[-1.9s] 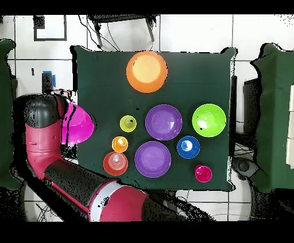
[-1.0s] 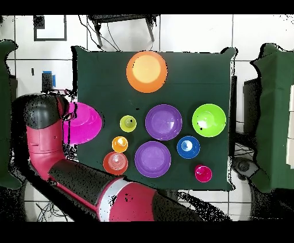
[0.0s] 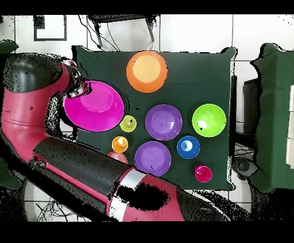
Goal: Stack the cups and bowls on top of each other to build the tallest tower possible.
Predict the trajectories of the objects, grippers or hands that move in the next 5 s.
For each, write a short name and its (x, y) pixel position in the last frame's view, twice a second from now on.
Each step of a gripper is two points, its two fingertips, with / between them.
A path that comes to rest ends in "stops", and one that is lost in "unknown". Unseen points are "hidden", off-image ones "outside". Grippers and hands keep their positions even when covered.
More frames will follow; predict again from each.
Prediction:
large pink bowl: (94, 106) (96, 75) (99, 50) (109, 41) (121, 39) (130, 40) (138, 40) (144, 40) (147, 46) (151, 49) (156, 49)
gripper: (86, 81)/(86, 81) (79, 49)/(79, 49) (80, 24)/(80, 24) (88, 17)/(88, 17) (101, 13)/(101, 13) (112, 17)/(112, 17) (117, 15)/(117, 15) (125, 17)/(125, 17) (129, 28)/(129, 28) (134, 31)/(134, 31) (139, 33)/(139, 33)

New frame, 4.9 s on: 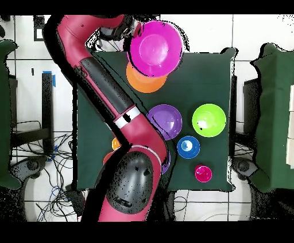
large pink bowl: (156, 49) (155, 51) (154, 53) (151, 58) (147, 61) (146, 61) (148, 63) (150, 62) (150, 63) (149, 67) (150, 71)
gripper: (139, 32)/(139, 32) (139, 34)/(139, 34) (137, 37)/(137, 37) (133, 44)/(133, 44) (128, 50)/(128, 50) (127, 52)/(127, 52) (128, 53)/(128, 53) (131, 55)/(131, 55) (129, 58)/(129, 58) (129, 62)/(129, 62) (130, 66)/(130, 66)

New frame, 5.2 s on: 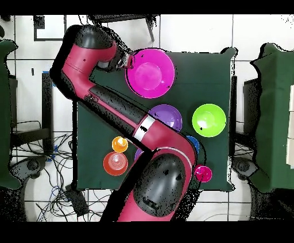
large pink bowl: (150, 73) (150, 73) (150, 74) (148, 72) (145, 70) (143, 68) (143, 68) (143, 68) (145, 67) (148, 66) (150, 66)
gripper: (131, 66)/(131, 66) (131, 66)/(131, 66) (131, 66)/(131, 66) (130, 64)/(130, 64) (125, 60)/(125, 60) (124, 58)/(124, 58) (125, 58)/(125, 58) (126, 57)/(126, 57) (129, 56)/(129, 56) (133, 54)/(133, 54) (129, 53)/(137, 56)

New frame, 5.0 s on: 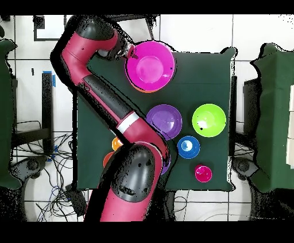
gripper: (131, 54)/(135, 55) (129, 55)/(136, 58) (129, 54)/(136, 58) (128, 47)/(136, 51) (125, 45)/(134, 49) (126, 57)/(136, 60) (128, 66)/(138, 69) (126, 79)/(135, 83) (130, 97)/(140, 101) (130, 111)/(139, 115) (140, 125)/(148, 130)

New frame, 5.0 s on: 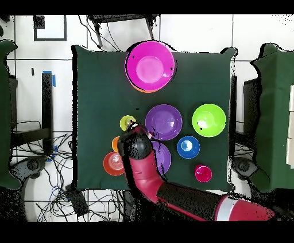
gripper: (141, 126)/(148, 131) (150, 136)/(157, 142) (143, 148)/(150, 153) (141, 158)/(148, 163) (138, 159)/(145, 165) (138, 155)/(144, 160) (136, 144)/(142, 150) (137, 140)/(143, 146) (139, 142)/(143, 145) (141, 143)/(144, 145) (145, 148)/(145, 148)

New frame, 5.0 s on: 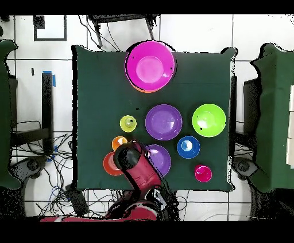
purple bowl: (153, 162) (158, 156) (160, 149) (158, 128) (153, 96) (160, 63) (154, 53) (148, 54) (147, 58) (146, 61) (146, 60)
gripper: (144, 147)/(145, 148) (146, 147)/(146, 147) (150, 139)/(150, 139) (148, 123)/(148, 123) (142, 95)/(142, 95) (141, 56)/(141, 56) (138, 39)/(138, 39) (129, 40)/(129, 40) (127, 43)/(127, 43) (128, 48)/(128, 48) (129, 48)/(129, 48)

